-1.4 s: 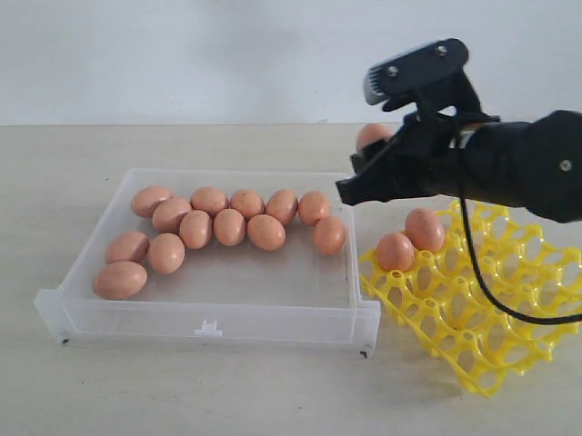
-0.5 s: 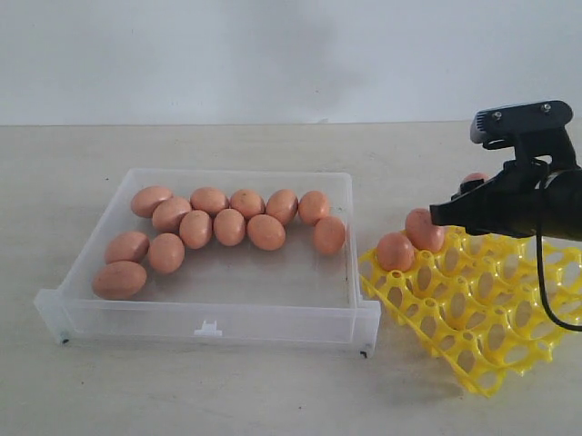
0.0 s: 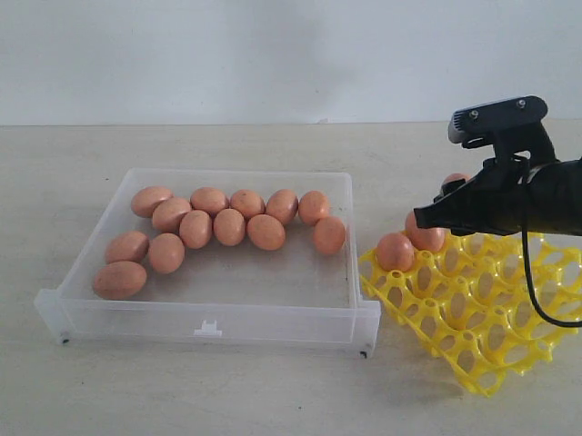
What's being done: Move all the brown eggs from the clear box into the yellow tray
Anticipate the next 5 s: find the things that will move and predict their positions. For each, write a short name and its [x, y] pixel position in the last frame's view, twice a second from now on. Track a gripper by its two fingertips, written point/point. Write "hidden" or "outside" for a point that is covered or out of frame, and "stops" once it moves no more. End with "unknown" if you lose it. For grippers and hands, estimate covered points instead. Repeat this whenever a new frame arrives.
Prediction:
brown egg: [458, 191] [458, 193] [458, 196] [458, 200] [458, 198] [458, 197] [458, 197] hidden [448, 214] stops
robot's right gripper: [438, 205]/[478, 196] [444, 208]/[484, 197] [441, 213]/[480, 202] [438, 214]/[477, 203] [439, 211]/[477, 201] [439, 211]/[477, 200] [439, 211]/[477, 200] [434, 210]/[483, 197] [455, 167]/[509, 156] [331, 115]/[369, 101] [203, 214]/[234, 202]

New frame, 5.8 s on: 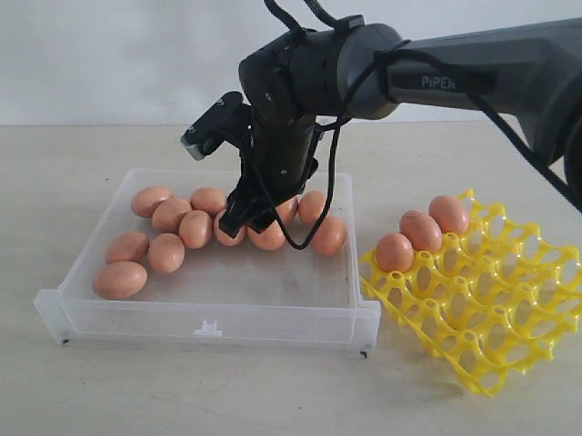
brown egg: [266, 232] [267, 233] [263, 242] hidden hidden hidden hidden hidden hidden hidden [476, 179]
robot's right gripper: [254, 227]/[285, 192] [247, 240]/[275, 209] [247, 262]/[274, 231] [242, 265]/[265, 240] [252, 176]/[284, 155] [420, 153]/[458, 141] [448, 161]/[487, 151] [462, 176]/[501, 167] [460, 188]/[498, 180] [455, 187]/[493, 179] [455, 185]/[493, 178]

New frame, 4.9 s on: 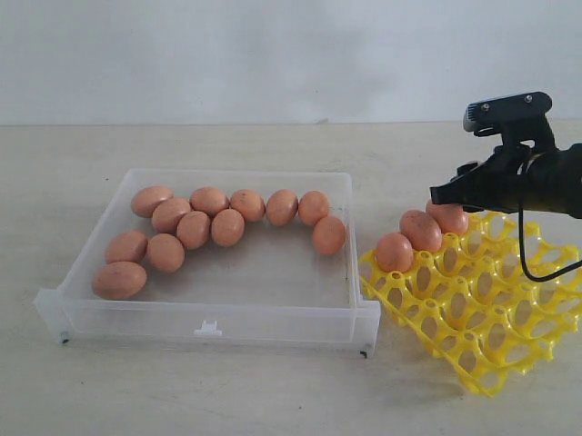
brown egg: [476, 179] [476, 178] [476, 177] [473, 187] [469, 198] [464, 201] [458, 201] stops
robot's right gripper: [455, 185]/[493, 178] [455, 187]/[493, 179] [455, 184]/[493, 176] [452, 188]/[489, 181] [451, 192]/[489, 184] [447, 195]/[494, 186] [457, 170]/[502, 162] [473, 138]/[520, 130] [330, 127]/[375, 106] [261, 181]/[306, 174] [205, 213]/[255, 222]

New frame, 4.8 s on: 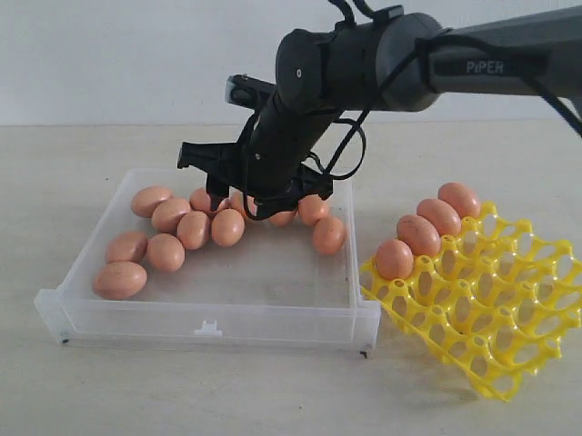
robot's right gripper: [215, 202]/[261, 211] [203, 206]/[253, 214] [202, 211]/[251, 216] [211, 232]/[254, 235] [201, 217]/[245, 219] [212, 232]/[254, 227] [212, 231]/[253, 223] [214, 240]/[254, 230] [218, 262]/[255, 244] [192, 257]/[232, 241] [191, 250]/[235, 242]

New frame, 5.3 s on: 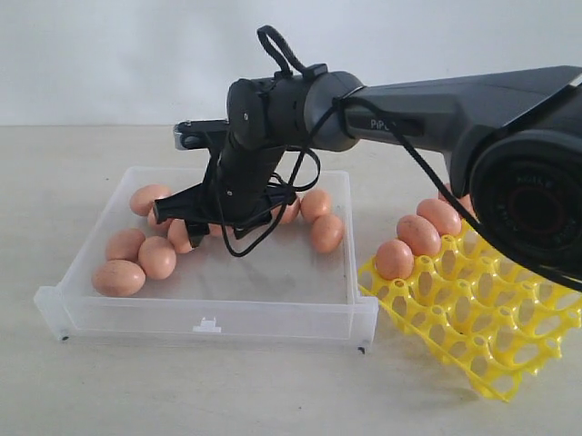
brown egg: [219, 220] [226, 221] [228, 222] [229, 222] [229, 222] [229, 222] [228, 222] [227, 200] [305, 194] [385, 209] [418, 235]
brown egg: [184, 234] [191, 232] [194, 231] [193, 232] [192, 233] [185, 235] [182, 234] [184, 233] [187, 233] [192, 231] [201, 226]
brown egg: [157, 257] [163, 253] [165, 252] [165, 254] [164, 255] [159, 260] [155, 262] [159, 261] [163, 259] [170, 255] [182, 248]
robot's right gripper: [191, 241]/[235, 234] [200, 228]/[248, 220] [204, 213]/[253, 202] [216, 222]/[251, 206] [217, 234]/[250, 216] [205, 219]/[242, 199] [207, 234]/[243, 214] [212, 226]/[243, 210] [222, 141]/[260, 125] [374, 245]/[413, 227] [396, 253]/[437, 238]

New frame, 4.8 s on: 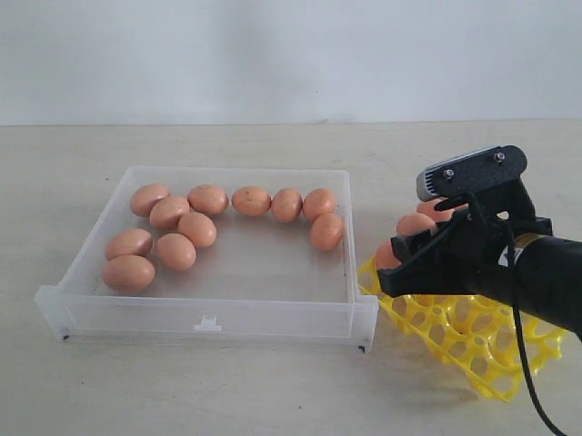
brown egg: [416, 232] [420, 240] [421, 240] [422, 241] [423, 235] [430, 242] [433, 254] [432, 265] [429, 270] [433, 268] [433, 263]
brown egg: [196, 230] [208, 220] stops
brown egg: [176, 252] [193, 243] stops
robot's right gripper: [393, 245]/[435, 231] [396, 258]/[437, 239] [397, 265]/[436, 245] [398, 263]/[437, 243] [407, 255]/[447, 237] [409, 260]/[450, 241] [407, 262]/[448, 244] [407, 282]/[448, 264] [405, 288]/[445, 270] [406, 287]/[445, 267] [412, 281]/[452, 263]

